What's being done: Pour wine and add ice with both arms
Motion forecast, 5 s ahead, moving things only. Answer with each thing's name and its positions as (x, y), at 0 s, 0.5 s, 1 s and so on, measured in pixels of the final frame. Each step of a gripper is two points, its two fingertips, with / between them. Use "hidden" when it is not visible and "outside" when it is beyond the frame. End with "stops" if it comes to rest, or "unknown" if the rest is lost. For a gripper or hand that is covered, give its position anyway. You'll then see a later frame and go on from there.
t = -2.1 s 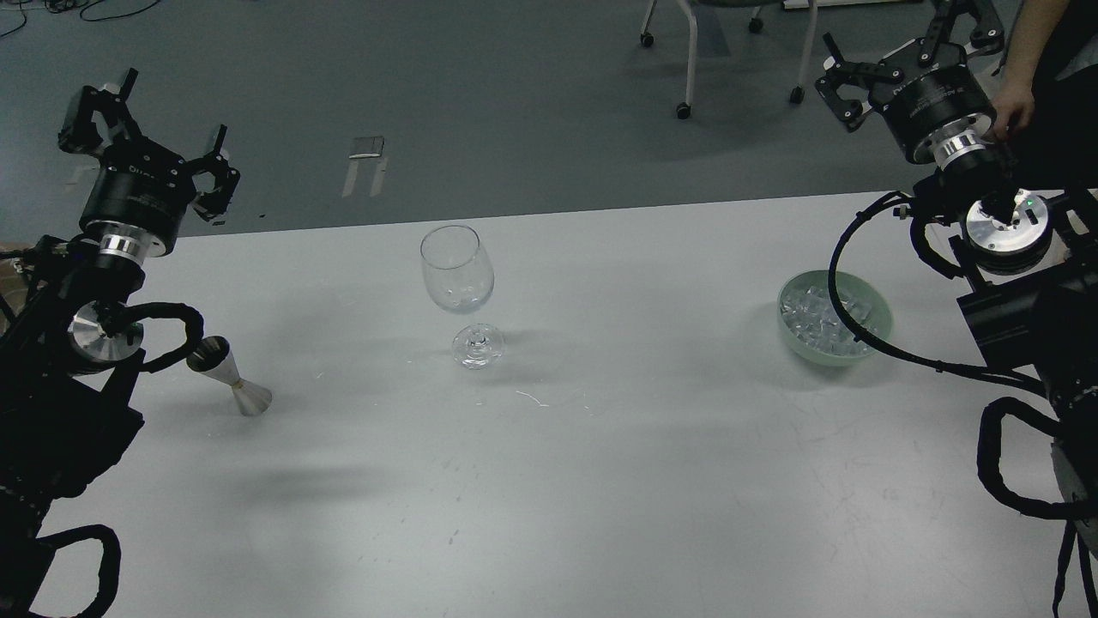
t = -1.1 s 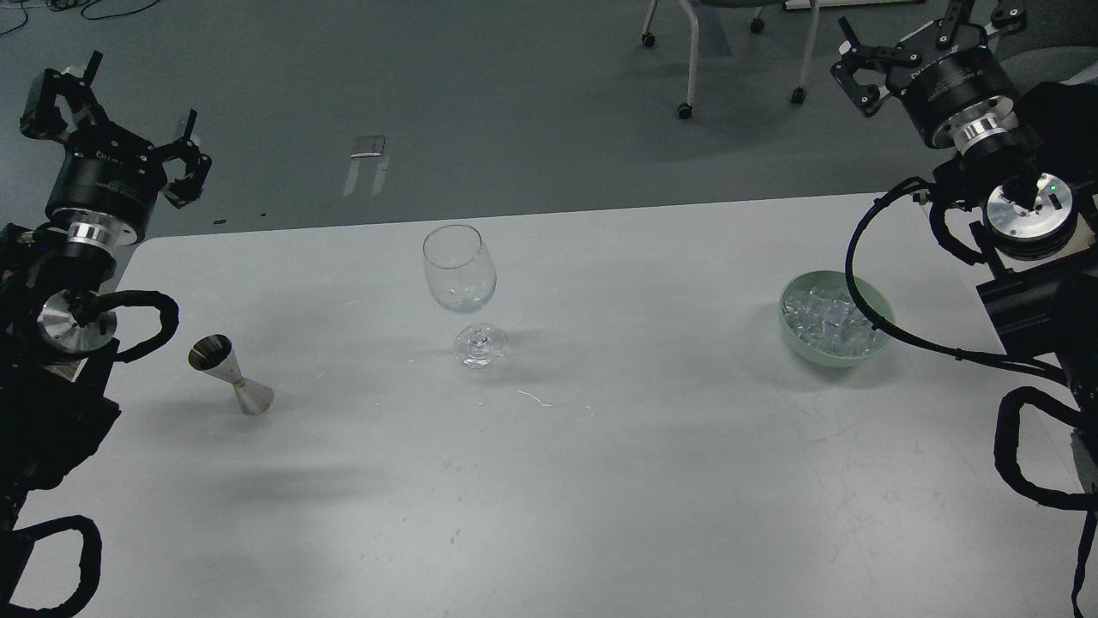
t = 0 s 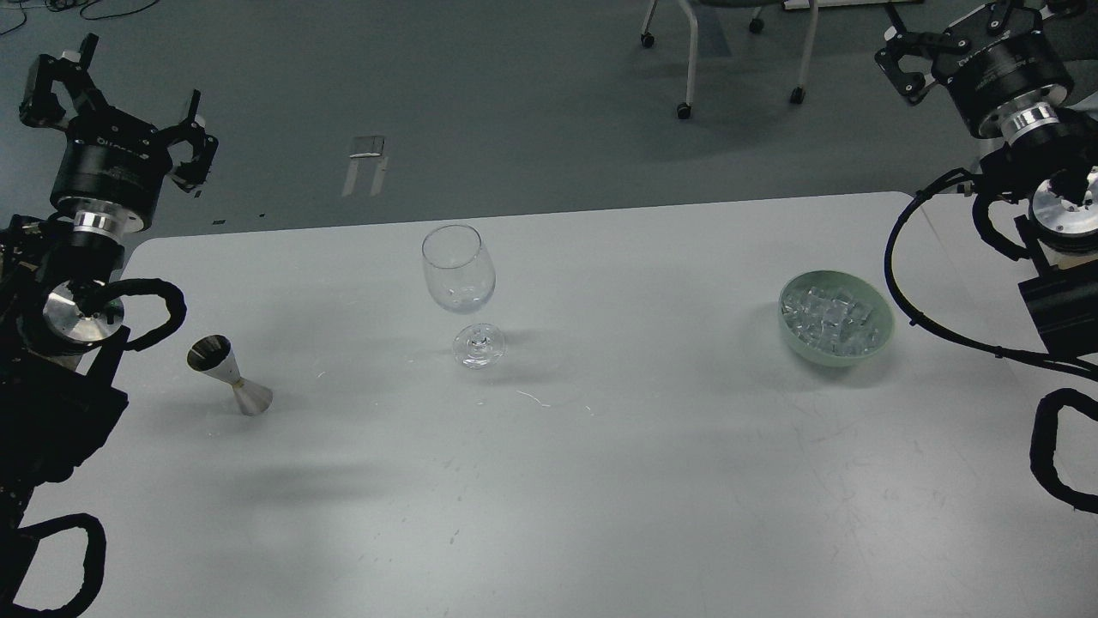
robot's left gripper: (91, 37)/(187, 87) (93, 30)/(190, 81) (135, 98)/(215, 156) (74, 142)/(172, 208) (109, 316)/(206, 359) (185, 347)/(271, 387) (197, 351)/(284, 382) (177, 361)/(253, 373) (174, 373)/(247, 381) (187, 379)/(262, 386) (183, 394)/(254, 399)
robot's right gripper: outside/(894, 3) outside/(905, 8) outside/(910, 18) outside/(921, 36) outside/(933, 55) (1032, 8)/(929, 71) (1038, 6)/(934, 69) (1042, 20)/(940, 82) (1053, 32)/(949, 93) (1053, 37)/(949, 97) (1068, 53)/(963, 110)

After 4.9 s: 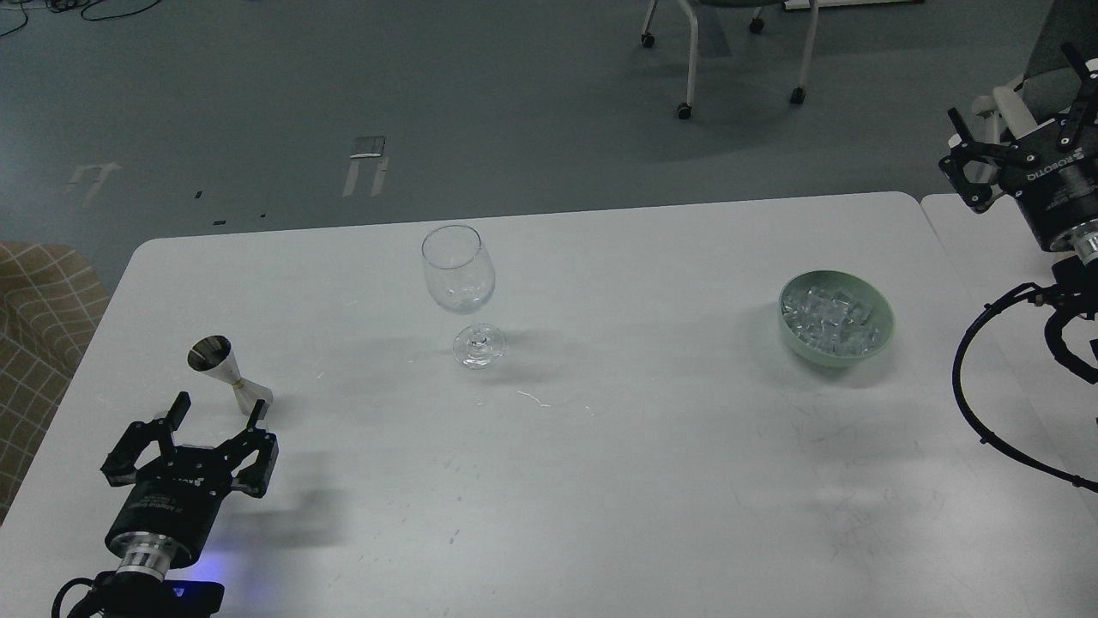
steel jigger: (230, 374) (230, 374) (230, 374) (230, 374) (227, 374) (224, 374) (219, 374) (217, 374) (213, 360) (207, 342) (201, 323)
robot's left gripper: (184, 396)/(255, 402) (181, 390)/(250, 393) (193, 377)/(258, 380) (192, 374)/(251, 376) (195, 355)/(241, 357) (191, 348)/(232, 349) (183, 370)/(242, 370) (199, 361)/(227, 362) (207, 344)/(227, 345) (204, 333)/(209, 333) (204, 310)/(208, 310)
robot's right gripper: (1064, 53)/(959, 111) (1071, 52)/(965, 109) (1078, 56)/(972, 114) (1087, 57)/(981, 116) (1091, 57)/(984, 116) outside/(992, 113) outside/(991, 105) outside/(991, 108) stops

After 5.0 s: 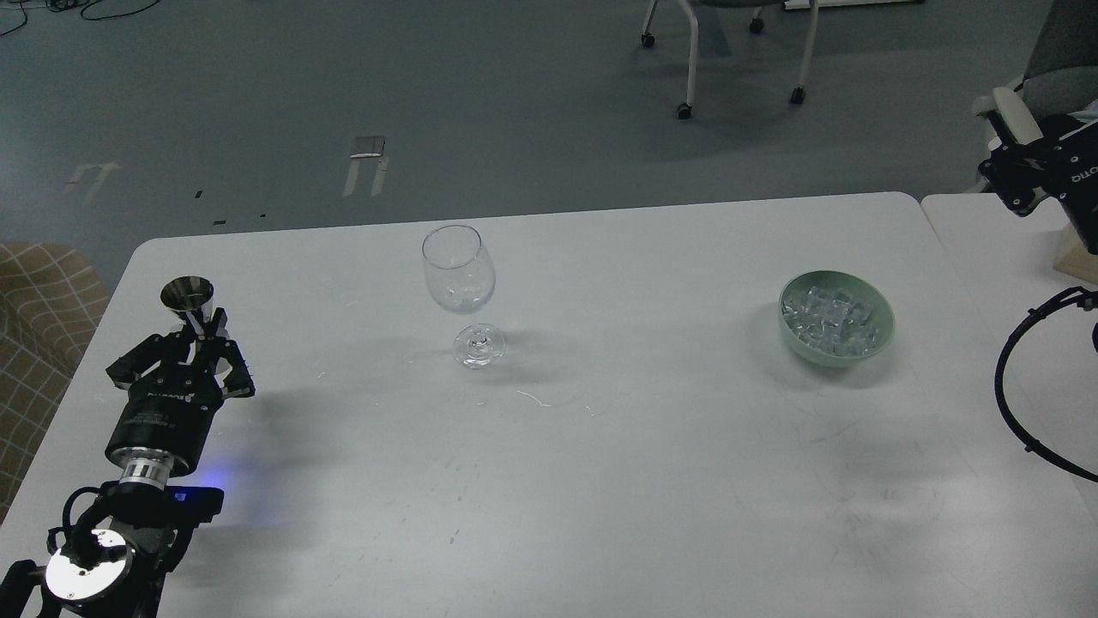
steel jigger: (201, 323) (231, 302) (278, 248) (348, 233) (374, 213) (379, 198) (403, 202) (397, 200) (390, 200) (399, 209) (400, 211)
robot's left gripper: (205, 310)/(208, 310) (235, 293)/(237, 293) (285, 238)/(286, 238) (362, 228)/(362, 228) (389, 206)/(389, 206) (391, 192)/(391, 192) (421, 195)/(421, 195) (413, 191)/(413, 191) (405, 186)/(405, 186) (406, 197)/(406, 197) (408, 198)/(408, 198)
robot's right gripper: outside/(998, 113) (1087, 70)/(983, 130) (1094, 75)/(990, 134) stops

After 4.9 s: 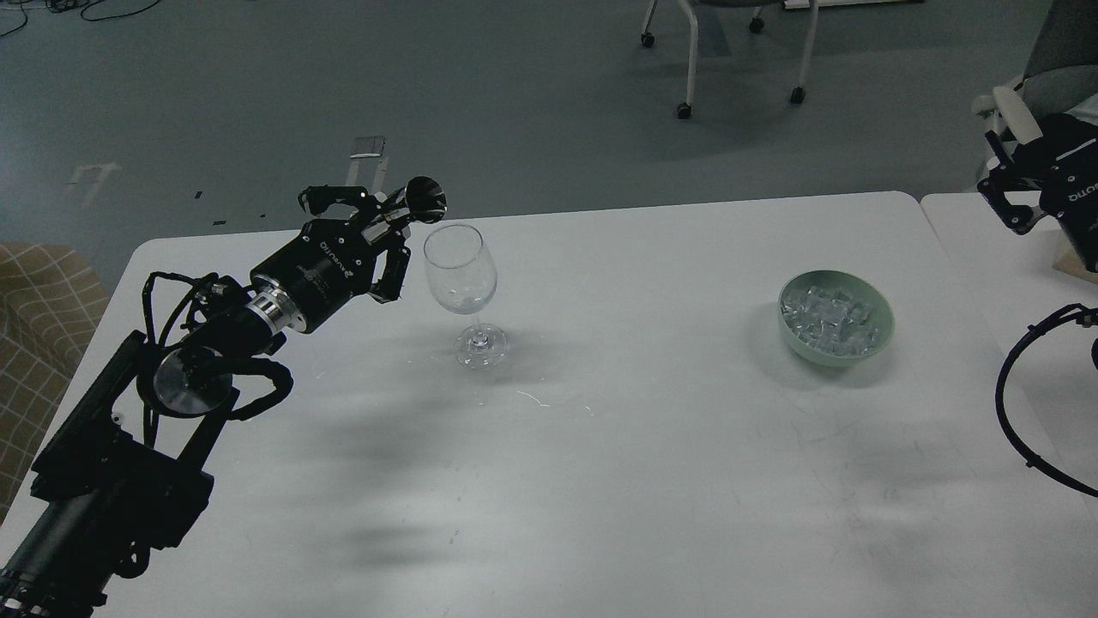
steel jigger: (400, 211) (398, 209) (396, 206) (390, 207) (394, 206) (399, 205) (398, 200) (396, 196) (393, 191) (394, 192) (333, 185)
robot's left gripper: (408, 197)/(408, 197) (412, 193)/(412, 193) (412, 188)/(412, 188) (394, 190)/(394, 190) (396, 186)/(396, 186) (400, 183)/(400, 183) (416, 176)/(416, 176) (400, 170)/(400, 170) (394, 166)/(394, 166) (390, 164)/(390, 164) (335, 162)/(335, 162)
robot's right gripper: outside/(996, 133) outside/(995, 136) outside/(996, 134) outside/(995, 134) outside/(995, 134) outside/(997, 134) outside/(999, 132) outside/(1004, 138) outside/(1007, 139) outside/(1010, 139) outside/(1017, 142)

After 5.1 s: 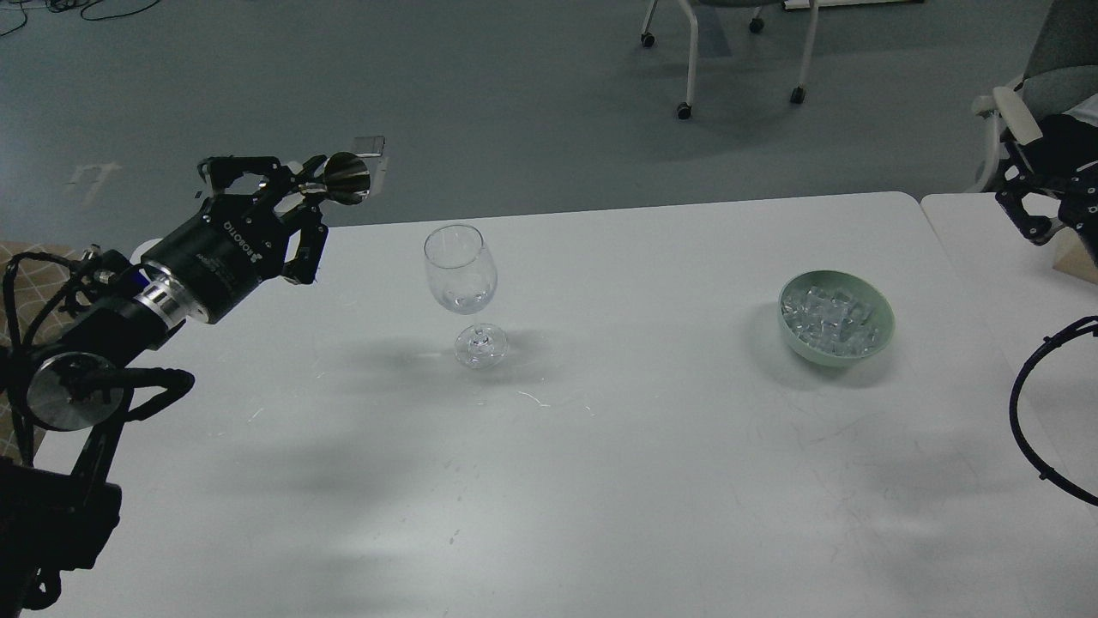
steel jigger: (321, 184) (278, 268) (264, 305) (261, 304) (257, 309) stops
robot's left gripper: (317, 176)/(317, 176) (289, 255)/(289, 255) (275, 302)/(275, 302) (268, 300)/(273, 302) (255, 303)/(272, 307) (253, 303)/(276, 308) (246, 299)/(276, 306) (232, 295)/(276, 305) (201, 252)/(265, 270) (163, 175)/(244, 219) (100, 46)/(193, 102)

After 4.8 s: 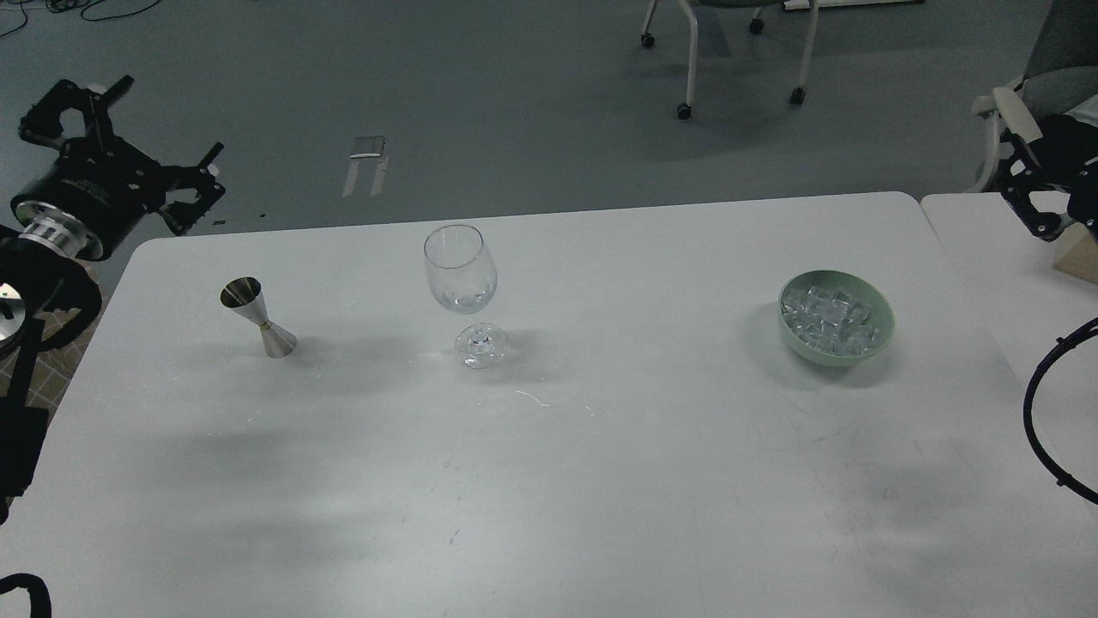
robot's left gripper: (124, 76)/(210, 137) (52, 5)/(159, 56) outside/(168, 17) (137, 20)/(226, 78) (194, 50)/(261, 115) (200, 46)/(268, 112) (188, 51)/(258, 115) (191, 69)/(259, 130) (199, 81)/(266, 141) (197, 83)/(265, 142) (195, 89)/(261, 148)
robot's right gripper: outside/(1021, 135) outside/(1026, 132) outside/(998, 104) (992, 27)/(932, 111) (951, 40)/(971, 102) (834, 147)/(896, 149) (811, 280)/(870, 266) (824, 325)/(880, 302) (810, 326)/(856, 307) (814, 335)/(855, 318) (820, 331)/(847, 320)

